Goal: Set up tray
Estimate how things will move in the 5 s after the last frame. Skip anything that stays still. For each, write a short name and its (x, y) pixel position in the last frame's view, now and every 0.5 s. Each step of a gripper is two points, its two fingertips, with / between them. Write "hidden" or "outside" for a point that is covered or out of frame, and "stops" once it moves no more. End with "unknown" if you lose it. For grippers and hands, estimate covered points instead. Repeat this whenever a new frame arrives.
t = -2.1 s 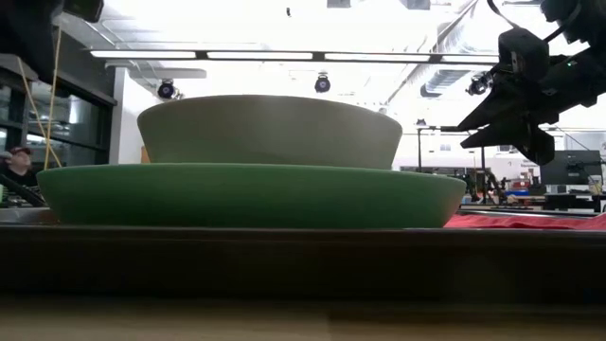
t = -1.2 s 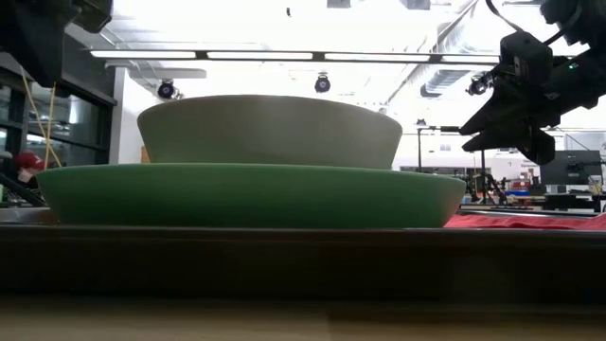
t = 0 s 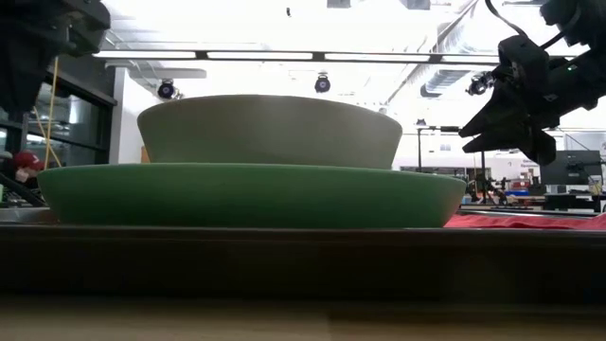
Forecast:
robot's left gripper: (10, 115)/(27, 112) (14, 117)/(30, 114) (16, 117)/(32, 115) (5, 116)/(21, 113) (10, 117)/(26, 114) (11, 117)/(31, 114) outside/(39, 112) (4, 125)/(49, 117) (6, 138)/(49, 137) (59, 160)/(101, 155) (20, 158)/(69, 154)
robot's right gripper: (460, 136)/(464, 146) (460, 136)/(464, 147) (460, 138)/(464, 148) (461, 139)/(465, 149) (461, 140)/(465, 149) (461, 140)/(465, 149) (461, 140)/(465, 150) (461, 140)/(465, 149) (465, 142)/(468, 152) (470, 156)/(475, 163) (467, 157)/(470, 164)

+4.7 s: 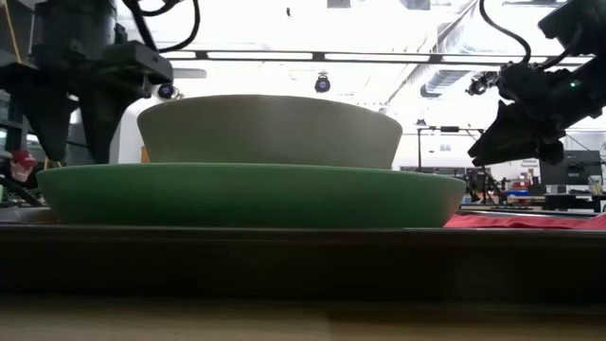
robot's left gripper: (58, 165)/(103, 160) (11, 157)/(61, 154) (31, 186)/(73, 185) (12, 208)/(52, 209) (10, 232)/(52, 232) (13, 233)/(55, 233) (11, 232)/(50, 234) (19, 244)/(44, 246) (20, 246)/(41, 247) (27, 246)/(35, 247) (29, 246)/(35, 247)

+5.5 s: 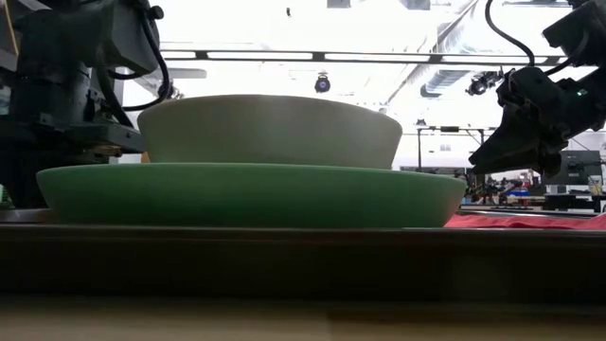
fork with light blue handle: hidden hidden hidden hidden (38, 207) (38, 197) (39, 180) (46, 155) (57, 124) (68, 93) (87, 75)
robot's left gripper: (32, 246)/(38, 246) (34, 242)/(41, 242) (32, 240)/(40, 240) (22, 223)/(30, 224) (37, 216)/(45, 217) (41, 195)/(49, 195) (51, 181)/(59, 180) (53, 171)/(61, 169) (74, 122)/(81, 120) (96, 98)/(103, 96) (123, 83)/(130, 80)
robot's right gripper: (470, 163)/(473, 169) (471, 163)/(474, 170) (471, 164)/(474, 170) (471, 164)/(474, 170) (471, 164)/(474, 171) (471, 164)/(474, 171) (472, 165)/(474, 171) (472, 165)/(474, 171) (471, 165)/(474, 171) (471, 164)/(474, 171) (456, 136)/(458, 145)

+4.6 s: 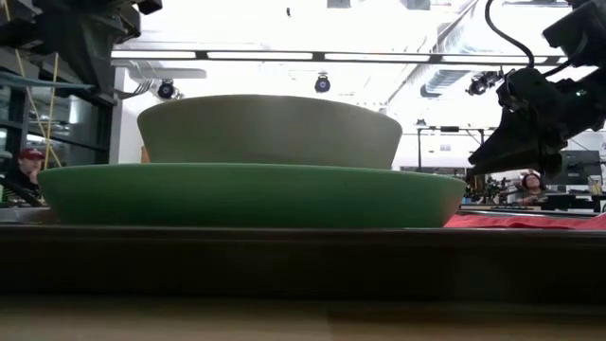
fork with light blue handle: (70, 87) (92, 72) (113, 59) (134, 53) (164, 45) (213, 42) (277, 40) (319, 38) (352, 41) (371, 48) (385, 55)
robot's left gripper: (102, 96)/(108, 93) (128, 80)/(135, 77) (143, 72)/(150, 69) (162, 65)/(169, 61) (189, 52)/(195, 47) (226, 57)/(232, 51) (298, 44)/(304, 39) (328, 41)/(334, 36) (359, 43)/(366, 37) (369, 42)/(375, 36) (383, 54)/(389, 47)
robot's right gripper: (470, 162)/(473, 169) (454, 130)/(456, 140) (452, 117)/(453, 129) (441, 126)/(442, 138) (443, 147)/(444, 158) (446, 161)/(447, 169) (441, 148)/(441, 156) (443, 146)/(443, 152) (444, 148)/(444, 153) (446, 142)/(444, 149) (439, 88)/(434, 100)

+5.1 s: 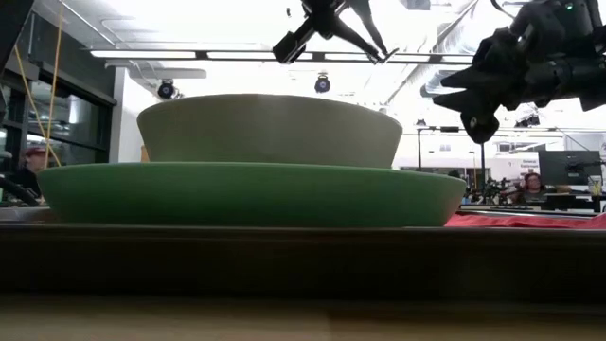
fork with light blue handle: (387, 56) (393, 57) (396, 63) (398, 70) (392, 74) stops
robot's left gripper: (384, 55)/(390, 49) (387, 57)/(393, 51) (387, 60)/(393, 54) (390, 65)/(397, 59) (388, 68)/(394, 62) (385, 71)/(391, 65) (384, 71)/(391, 66) (385, 71)/(391, 65) (385, 71)/(392, 65) (386, 70)/(392, 64) (389, 67)/(395, 61)
robot's right gripper: (439, 85)/(434, 98) (442, 78)/(436, 93) (442, 47)/(431, 73) (417, 43)/(405, 72) (394, 58)/(387, 87) (386, 61)/(380, 90) (381, 70)/(378, 99) (377, 63)/(374, 94) (374, 65)/(372, 92) (374, 61)/(372, 85) (372, 65)/(371, 82)

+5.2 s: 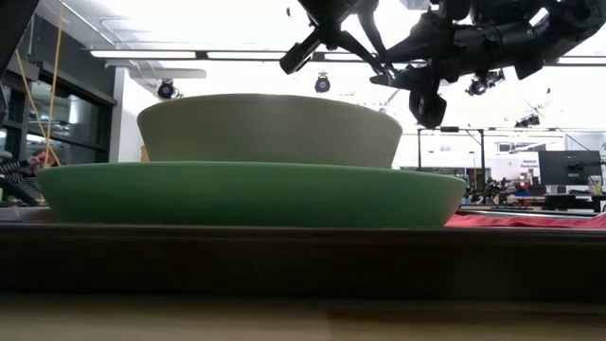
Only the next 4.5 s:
fork with light blue handle: (392, 73) (390, 78) (391, 83) (391, 84) (392, 87) (392, 95) (394, 103) (398, 107) (399, 101) (400, 96)
robot's left gripper: (389, 67)/(395, 61) (388, 68)/(394, 62) (388, 68)/(394, 62) (389, 67)/(396, 60) (389, 67)/(397, 59) (377, 77)/(406, 51) (346, 90)/(387, 58) (263, 85)/(306, 66) (193, 64)/(232, 54) (171, 46)/(206, 36)
robot's right gripper: (371, 65)/(370, 79) (371, 69)/(371, 72) (371, 69)/(371, 69) (372, 69)/(372, 69) (372, 69)/(372, 69) (373, 76)/(373, 76) (376, 87)/(376, 87) (378, 91)/(378, 91) (378, 86)/(378, 86) (378, 82)/(378, 82)

